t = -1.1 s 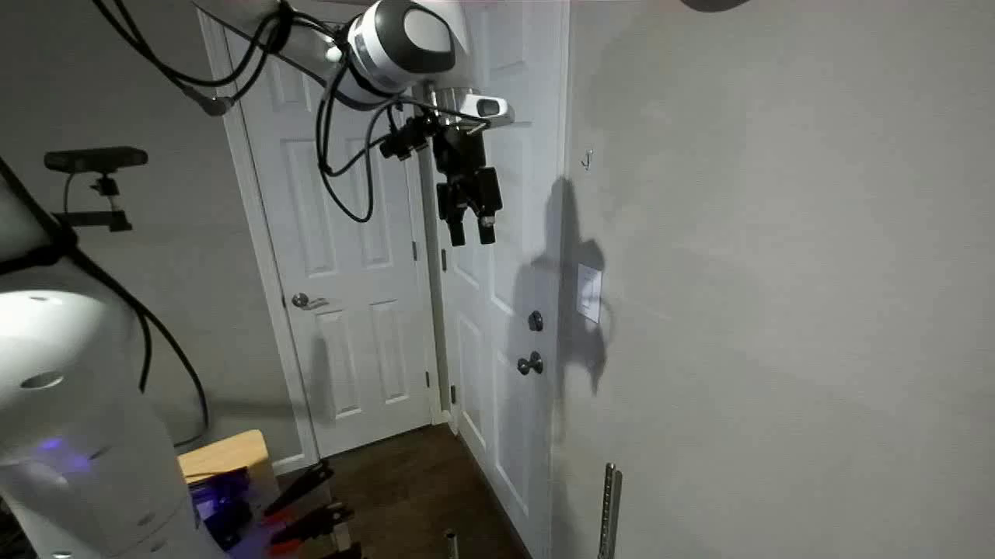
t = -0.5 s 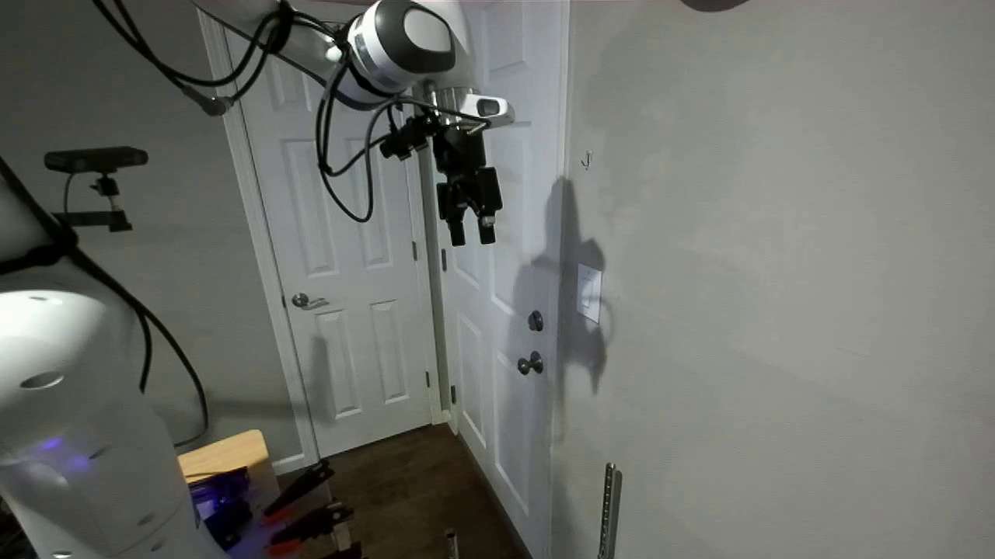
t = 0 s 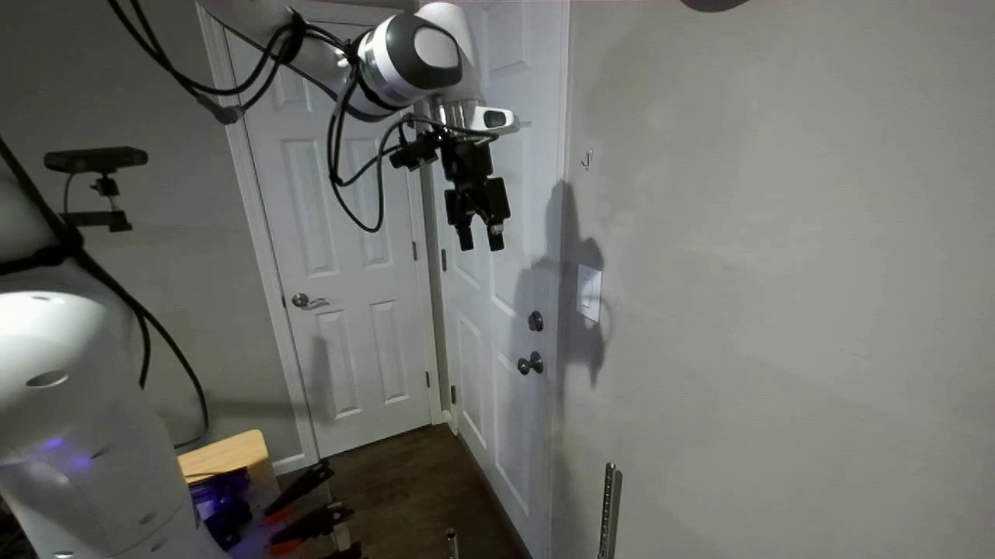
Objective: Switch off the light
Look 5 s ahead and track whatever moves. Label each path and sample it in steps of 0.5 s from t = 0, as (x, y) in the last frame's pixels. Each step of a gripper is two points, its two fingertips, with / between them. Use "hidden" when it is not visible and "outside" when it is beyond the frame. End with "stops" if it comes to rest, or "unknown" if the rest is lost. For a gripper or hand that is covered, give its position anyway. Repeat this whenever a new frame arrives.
gripper: (497, 250)/(471, 251) (526, 283)/(503, 276) (545, 292)/(526, 284) (558, 299)/(541, 291) (558, 298)/(541, 291) (557, 300)/(540, 291) (550, 305)/(536, 291) (547, 314)/(538, 304) (558, 317)/(556, 316) (579, 317)/(579, 317) (575, 314)/(575, 314)

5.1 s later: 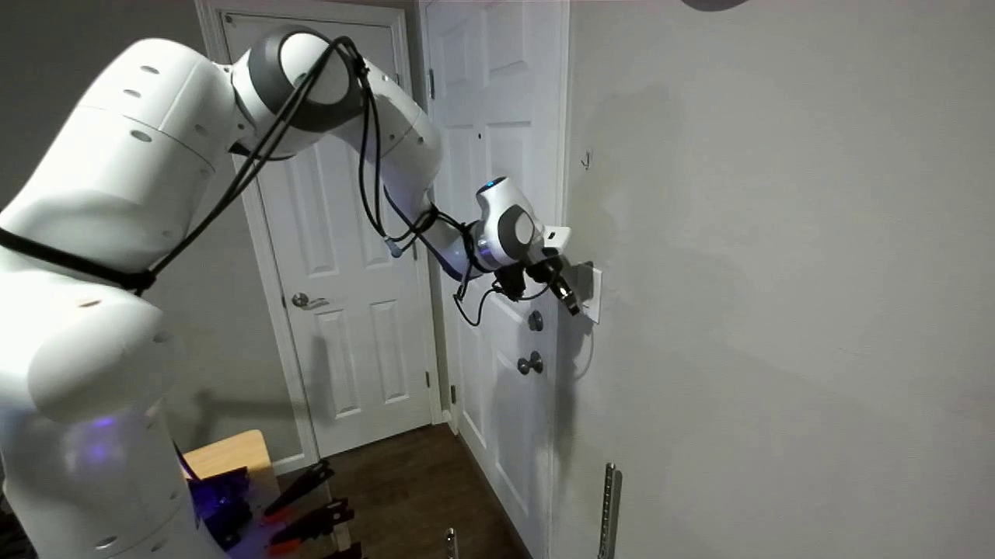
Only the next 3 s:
gripper: (576, 312)/(576, 312) (582, 300)/(581, 300) (581, 306)/(581, 305) (583, 306)/(583, 306) (579, 311)/(579, 311) (559, 311)/(559, 311) (551, 312)/(551, 312)

